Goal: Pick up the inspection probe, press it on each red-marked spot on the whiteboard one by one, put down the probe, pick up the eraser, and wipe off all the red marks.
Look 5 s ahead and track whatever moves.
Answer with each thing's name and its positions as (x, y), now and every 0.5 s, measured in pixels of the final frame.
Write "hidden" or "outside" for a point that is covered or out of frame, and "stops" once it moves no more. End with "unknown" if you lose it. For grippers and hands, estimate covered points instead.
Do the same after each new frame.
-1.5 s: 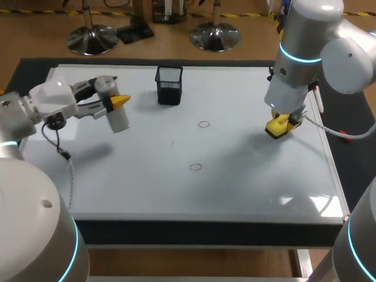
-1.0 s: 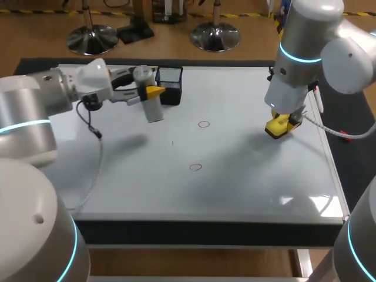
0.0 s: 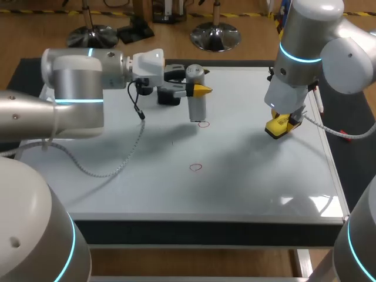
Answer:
grey cylindrical inspection probe: (197, 93) (199, 96) (202, 99) (203, 100) (203, 100) (204, 98) (206, 85) (204, 68) (203, 52) (205, 48) (205, 49)
robot's left gripper: (206, 79) (212, 83) (214, 86) (213, 86) (213, 86) (213, 86) (216, 71) (214, 54) (212, 39) (215, 35) (216, 36)

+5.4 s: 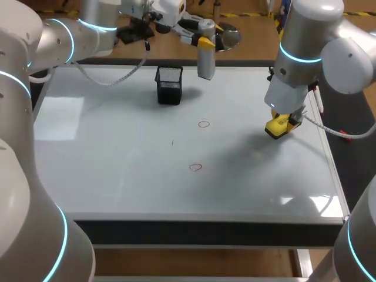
yellow whiteboard eraser: (282, 125) (253, 125) (224, 124) (199, 120) (192, 122) (199, 123) (213, 121) (235, 117) (265, 114) (281, 119) (282, 119)
robot's right gripper: (283, 123) (261, 123) (223, 122) (198, 119) (193, 121) (200, 123) (216, 122) (232, 113) (268, 113) (282, 118) (282, 118)

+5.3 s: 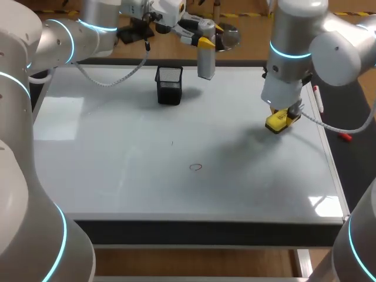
grey cylindrical inspection probe: (206, 49) (205, 61) (204, 74) (202, 90) (196, 109) (193, 125) (192, 137) (193, 141) (194, 141) (189, 131) (183, 119)
robot's left gripper: (216, 36) (215, 49) (212, 61) (210, 81) (202, 102) (201, 118) (200, 129) (201, 134) (202, 133) (202, 131) (190, 110)

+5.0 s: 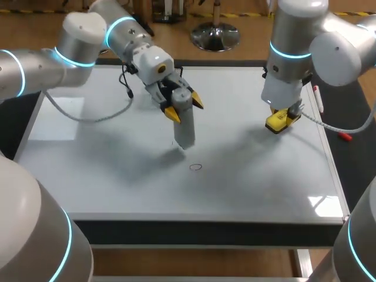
grey cylindrical inspection probe: (183, 119) (161, 96) (140, 83) (125, 78) (121, 77) (117, 77) stops
yellow whiteboard eraser: (282, 119) (282, 119) (282, 119) (282, 119) (282, 119) (282, 119) (255, 136) (228, 153) (211, 159) (197, 163) (193, 165)
robot's left gripper: (190, 110) (169, 88) (143, 73) (128, 68) (123, 67) stops
robot's right gripper: (283, 118) (283, 118) (283, 118) (283, 118) (283, 118) (283, 118) (261, 129) (229, 151) (197, 162) (185, 164) (191, 165)

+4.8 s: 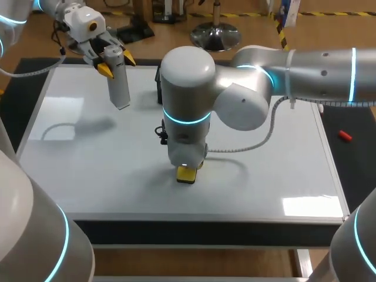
yellow whiteboard eraser: (189, 166) (199, 164) (214, 163) (218, 155) (221, 149) (221, 141) (221, 121) (221, 104) (218, 96) stops
robot's right gripper: (188, 165) (199, 165) (213, 163) (218, 154) (221, 148) (222, 147) (222, 122) (221, 102) (218, 95) stops

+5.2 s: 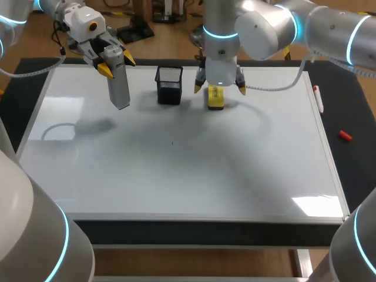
grey cylindrical inspection probe: (117, 77) (117, 77) (117, 77) (117, 77) (117, 77) (117, 77) (119, 73) (118, 60) (122, 44) (130, 32) (137, 27)
robot's left gripper: (123, 67) (123, 67) (123, 67) (123, 67) (123, 67) (123, 67) (125, 64) (127, 48) (131, 29) (139, 16) (152, 12)
robot's right gripper: (220, 94) (230, 85) (241, 74) (238, 56) (237, 47) stops

